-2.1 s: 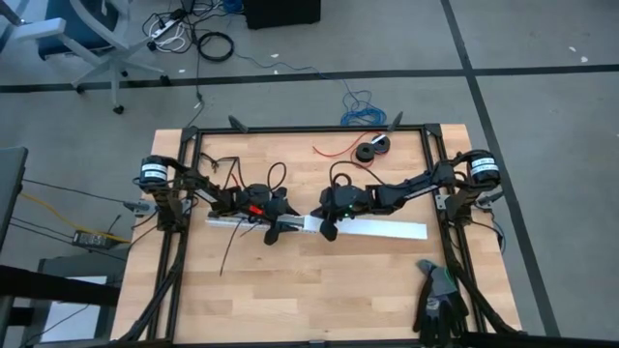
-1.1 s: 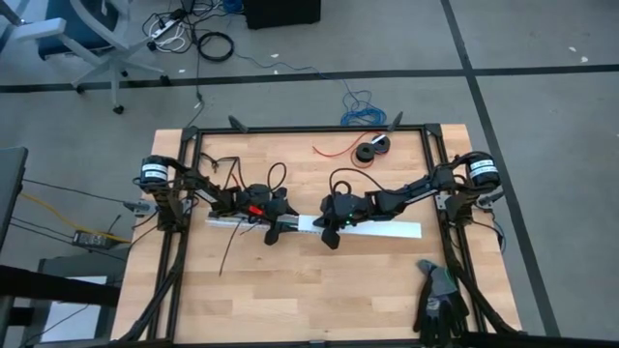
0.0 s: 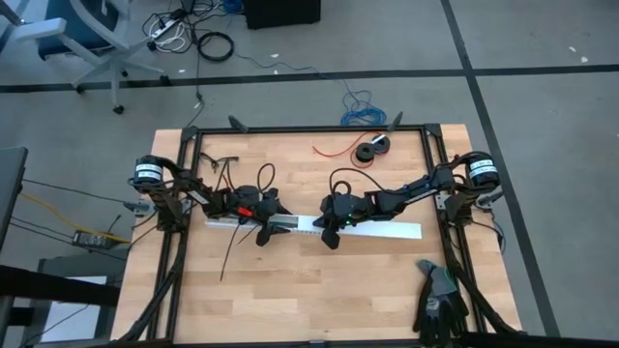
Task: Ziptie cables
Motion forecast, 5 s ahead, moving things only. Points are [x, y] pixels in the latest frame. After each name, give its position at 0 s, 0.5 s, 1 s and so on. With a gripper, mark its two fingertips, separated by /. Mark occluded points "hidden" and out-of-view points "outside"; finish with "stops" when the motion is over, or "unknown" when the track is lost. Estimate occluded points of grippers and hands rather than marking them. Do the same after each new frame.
black zip tie: [230, 246] [230, 245] [230, 245] [230, 245] [230, 245] [230, 245] [231, 245] [232, 245] [233, 246] [236, 245] [243, 244]

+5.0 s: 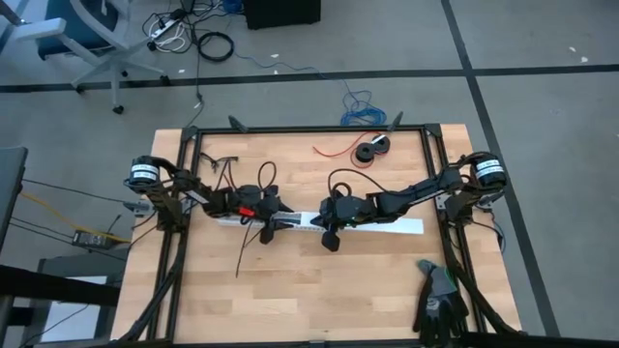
black zip tie: [243, 244] [246, 244] [249, 245] [252, 246] [252, 246] [252, 246] [253, 246] [256, 250] stops
robot's right gripper: [311, 222]/[311, 222] [315, 222]/[315, 222] [315, 222]/[315, 222] [316, 223]/[316, 223] [324, 222]/[324, 222] [319, 224]/[319, 224] [319, 222]/[319, 222] [320, 221]/[320, 221] [320, 220]/[320, 220] [319, 219]/[319, 219] [334, 214]/[334, 214]

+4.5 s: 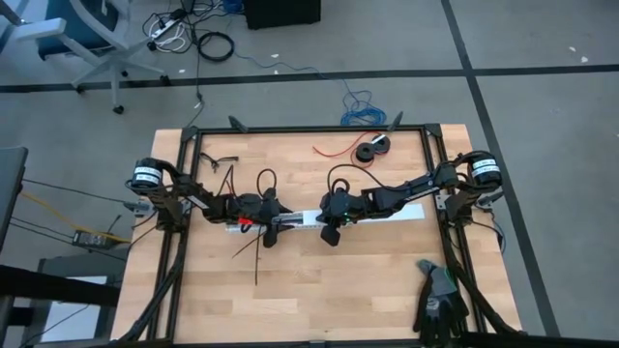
white cable duct cover: [364, 215] [359, 214] [354, 213] [353, 213] [353, 213] [353, 213] [353, 213] [350, 213] [345, 213] stops
black zip tie: [257, 250] [258, 250] [258, 250] [258, 250] [255, 251] [253, 251] [252, 251] [252, 251] [252, 251] [248, 251] [239, 244]
black zip tie: [258, 237] [258, 237] [258, 237] [258, 238] [252, 239] [247, 238] stops
robot's left gripper: [294, 213]/[294, 226] [294, 212]/[294, 226] [294, 213]/[294, 226] [294, 212]/[295, 228] [289, 213]/[290, 228] [287, 214]/[288, 229] [287, 215]/[288, 228] [287, 214]/[288, 228] [288, 214]/[288, 228] [287, 212]/[288, 228] [276, 215]/[277, 231]
robot's right gripper: [319, 219]/[319, 219] [334, 214]/[334, 214] [319, 219]/[319, 219] [320, 219]/[320, 219] [321, 219]/[321, 219] [321, 219]/[321, 219] [327, 217]/[327, 217] [335, 219]/[335, 219] [317, 218]/[317, 218] stops

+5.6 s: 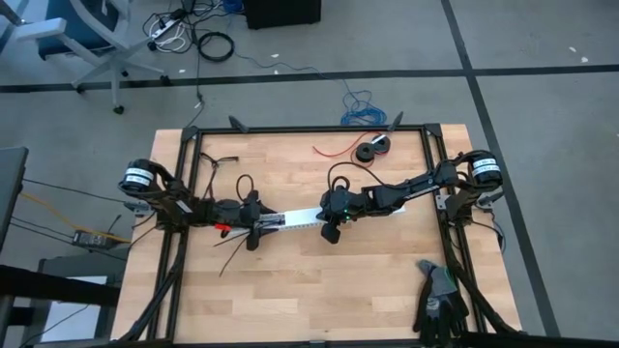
white cable duct cover: [344, 212] [344, 212] [340, 211] [337, 211] [335, 211] [332, 211] stops
robot's right gripper: [319, 217]/[319, 217] [333, 212]/[333, 212] [318, 216]/[318, 216] [317, 215]/[317, 215] [318, 215]/[318, 215] [319, 213]/[319, 213] [319, 213]/[319, 213] [329, 210]/[329, 210] [311, 217]/[311, 217] stops

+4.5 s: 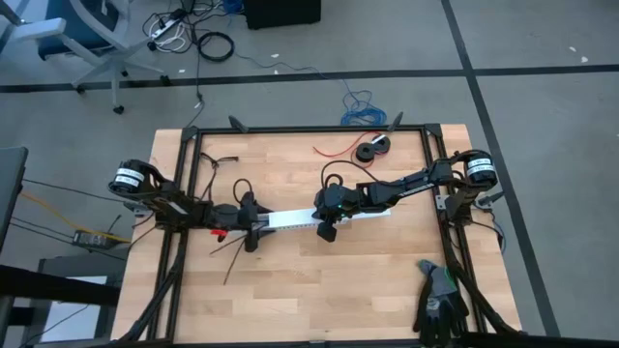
white cable duct cover: [329, 214] [331, 214] [333, 214] [334, 214] [334, 214] [334, 214] [335, 214] [356, 216] [370, 219] [371, 223] [371, 228]
white slotted cable duct: [277, 221] [278, 221] [280, 221] [280, 220] [280, 220] [280, 220] [282, 220] [304, 217] [318, 217] stops
black zip tie: [237, 253] [233, 250] [229, 247] [226, 245] [226, 246] [226, 246] [231, 246] [251, 235] [263, 226] stops
black zip tie: [240, 238] [238, 236] [237, 234] [236, 233] [236, 233] [236, 233] [239, 233] [260, 225] [274, 219] stops
robot's left gripper: [274, 213]/[276, 231] [273, 213]/[275, 232] [263, 212]/[265, 230] [263, 212]/[265, 230] [263, 212]/[266, 230] [263, 212]/[266, 230] [265, 211]/[267, 229] [280, 208]/[281, 228] [280, 207]/[281, 227] stops
robot's right gripper: [313, 216]/[313, 216] [314, 216]/[314, 216] [318, 217]/[318, 217] [311, 214]/[312, 212] [306, 219]/[307, 201] [306, 227]/[306, 205] [314, 225]/[313, 211] [333, 227]/[333, 213] [349, 227]/[350, 213] [346, 232]/[346, 216] [342, 233]/[342, 215]

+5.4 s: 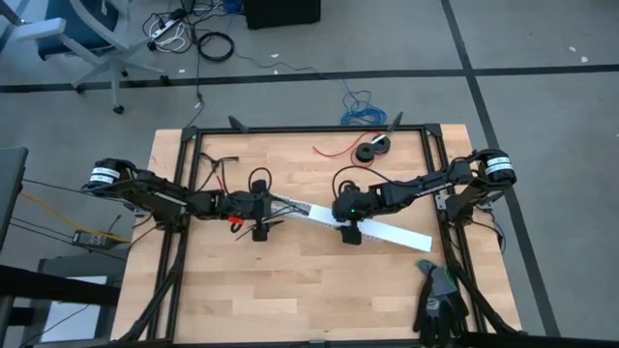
black zip tie: [265, 221] [265, 219] [267, 215] [269, 213] [271, 220] [274, 227] [275, 228] stops
black zip tie: [274, 213] [275, 209] [274, 209] [274, 209] [277, 213] [279, 220] stops
robot's left gripper: [283, 201]/[284, 221] [285, 199]/[285, 219] [300, 194]/[296, 213] [305, 192]/[302, 209] [304, 198]/[303, 215] [304, 205]/[303, 222] [304, 204]/[303, 221] [308, 205]/[307, 223] [313, 210]/[310, 227] stops

